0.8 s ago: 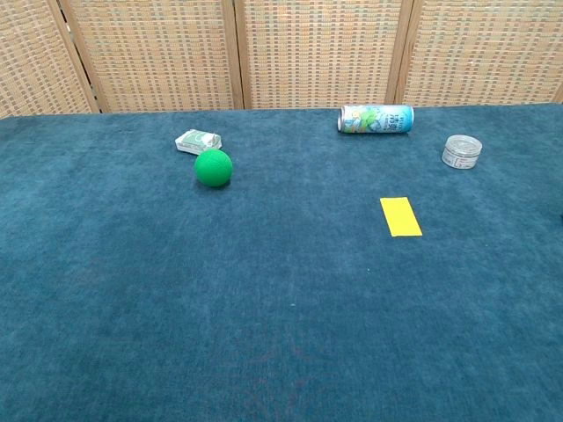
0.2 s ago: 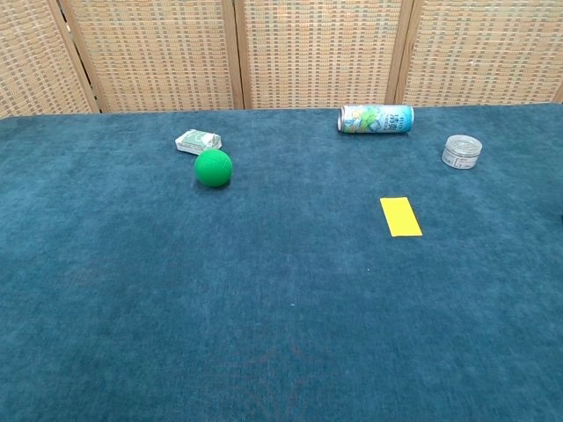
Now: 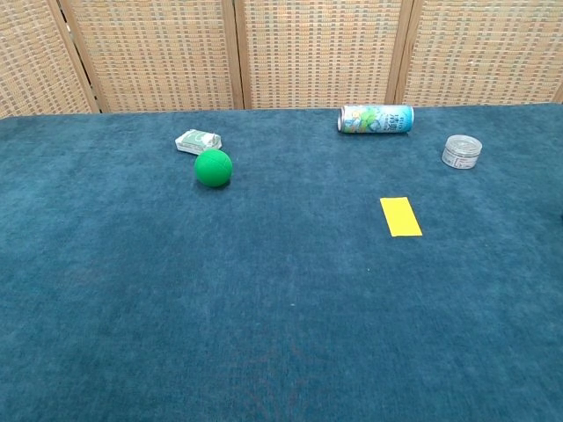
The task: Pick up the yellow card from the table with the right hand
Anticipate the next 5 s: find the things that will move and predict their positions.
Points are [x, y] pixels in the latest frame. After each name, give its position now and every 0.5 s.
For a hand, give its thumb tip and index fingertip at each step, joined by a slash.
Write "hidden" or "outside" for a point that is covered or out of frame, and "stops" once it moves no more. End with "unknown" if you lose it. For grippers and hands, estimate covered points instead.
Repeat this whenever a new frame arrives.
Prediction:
right hand: outside outside [453, 161]/[426, 143] [412, 186]/[394, 173] [397, 194]/[380, 181] [393, 202]/[376, 190] [397, 209]/[379, 196] [405, 206]/[391, 195] [413, 196]/[406, 189] [413, 190]/[405, 182] [402, 197]/[391, 187]

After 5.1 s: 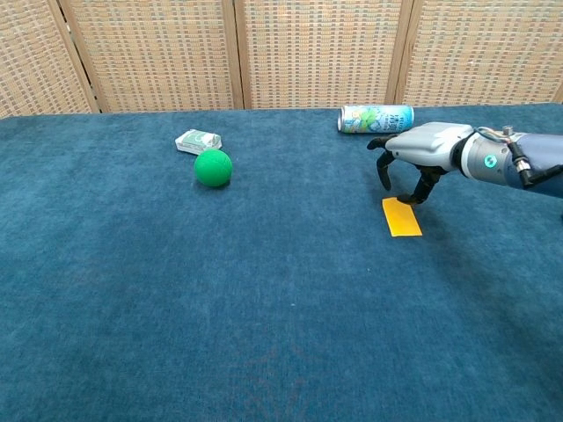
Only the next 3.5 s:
yellow card: [402, 216] [402, 216] [402, 216] [402, 216] [403, 216] [405, 214] [431, 210] [515, 215]
right hand: [399, 198]/[388, 188] [395, 203]/[384, 194] [394, 207]/[384, 199] [393, 210]/[390, 202] [392, 207]/[392, 201] [398, 203]/[399, 196] [436, 194]/[439, 187] [535, 194]/[537, 187]

